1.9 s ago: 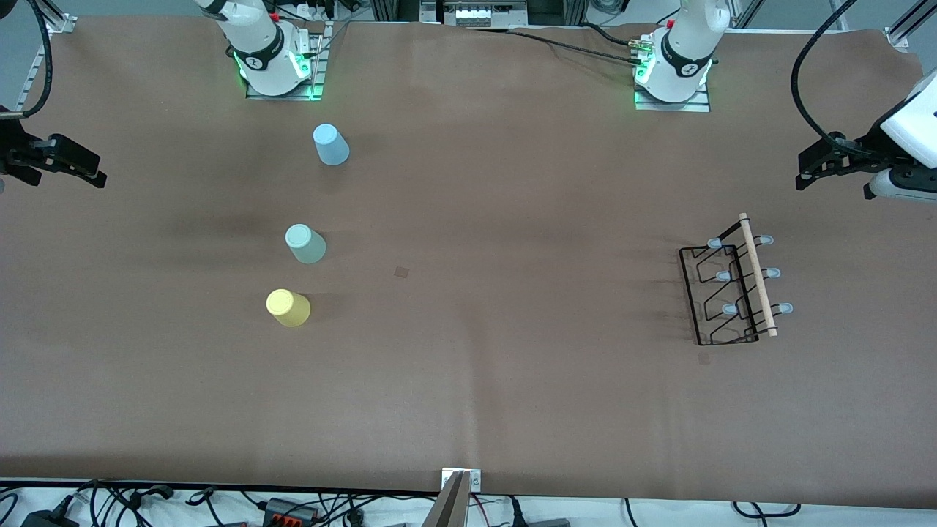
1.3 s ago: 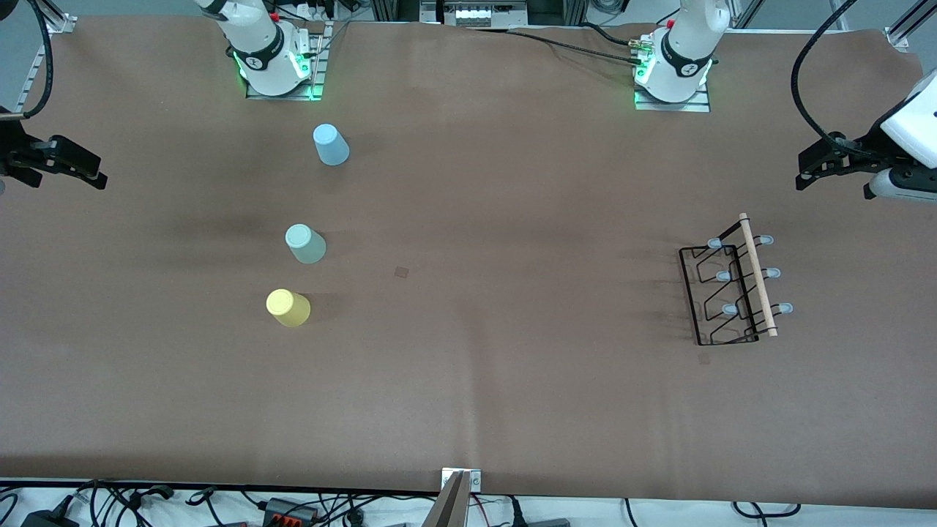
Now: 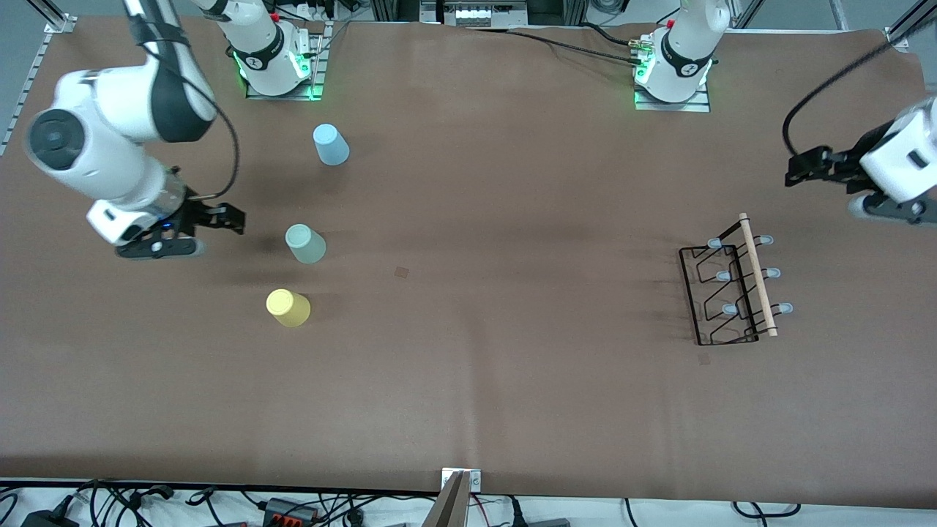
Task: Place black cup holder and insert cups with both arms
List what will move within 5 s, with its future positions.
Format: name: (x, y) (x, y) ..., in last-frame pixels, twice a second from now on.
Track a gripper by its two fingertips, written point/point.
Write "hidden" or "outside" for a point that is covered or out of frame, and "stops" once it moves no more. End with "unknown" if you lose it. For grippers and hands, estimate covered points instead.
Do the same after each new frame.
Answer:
black wire cup holder with wooden handle: (733, 287) (733, 287) (733, 287) (733, 287) (729, 287) (722, 275) (632, 251) (528, 231) (485, 225) (474, 221) (477, 223)
robot's left gripper: (788, 182)/(844, 189) (773, 202)/(824, 211) (739, 258)/(783, 263) (735, 268)/(760, 269) (743, 269)/(751, 270) (748, 264)/(755, 265) (641, 232)/(648, 234) (529, 208)/(536, 209) (478, 206)/(485, 207) stops
robot's right gripper: (195, 233)/(239, 231) (224, 231)/(267, 230) (230, 230)/(273, 230) (247, 233)/(289, 230) (257, 238)/(298, 237) (270, 247)/(309, 249) (285, 239)/(322, 242) (285, 238)/(322, 241) (283, 239)/(318, 242) (287, 242)/(314, 244) (272, 241)/(299, 243)

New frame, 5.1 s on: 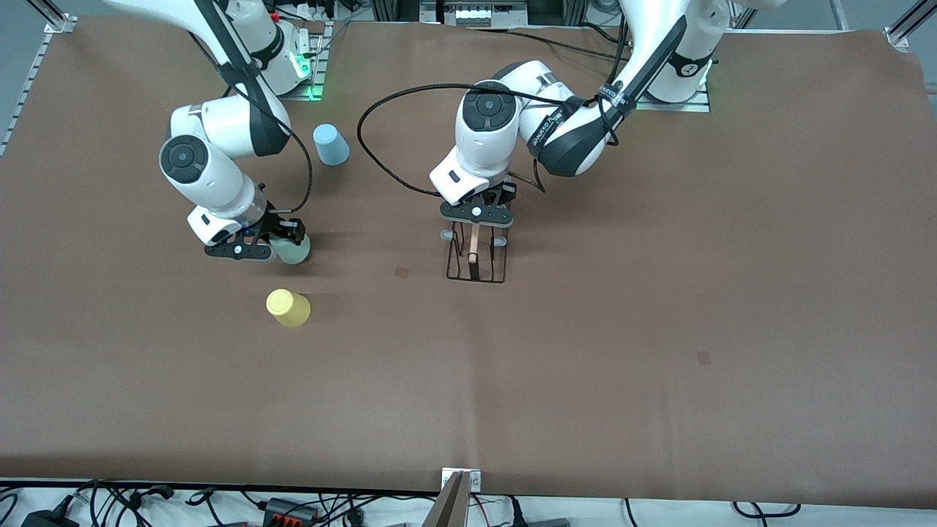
mint green cup: (288, 243) (269, 226) (316, 189) (436, 158) (454, 164) (456, 176) (459, 188) stops
robot's left gripper: (470, 203)/(483, 205) (482, 202)/(523, 207) (612, 214)/(660, 230) (707, 241)/(758, 257) (774, 267)/(839, 280) (795, 246)/(858, 248) (767, 229)/(828, 227) (774, 224)/(833, 223) (775, 203)/(833, 203) (767, 187)/(826, 188) (774, 184)/(834, 185)
robot's right gripper: (271, 240)/(297, 242) (248, 225)/(276, 226) (293, 180)/(323, 186) (422, 145)/(447, 157) (439, 152)/(463, 164) (444, 160)/(467, 172) (410, 183)/(448, 197) (264, 254)/(308, 255) (248, 294)/(290, 290) (260, 304)/(299, 298) (266, 308)/(296, 302)

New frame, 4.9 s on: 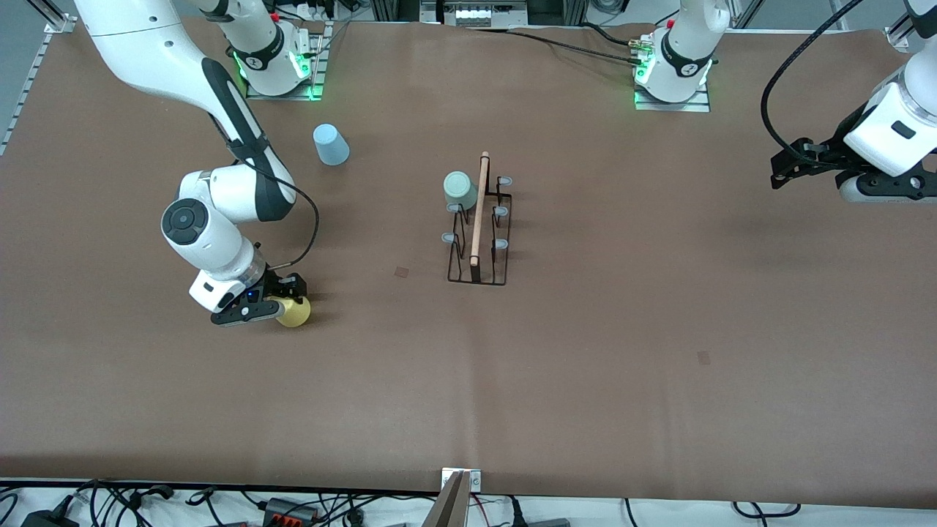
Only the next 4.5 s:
yellow cup: (288, 307) (295, 307) (346, 269) (418, 234) (440, 231) (444, 234) (447, 238) stops
robot's right gripper: (263, 308)/(299, 301) (268, 311)/(297, 304) (319, 264)/(351, 263) (403, 222)/(433, 228) (425, 220)/(454, 227) (427, 224)/(456, 232) (390, 235)/(432, 249) (215, 247)/(261, 265) (54, 205)/(110, 218) (50, 181)/(107, 187)

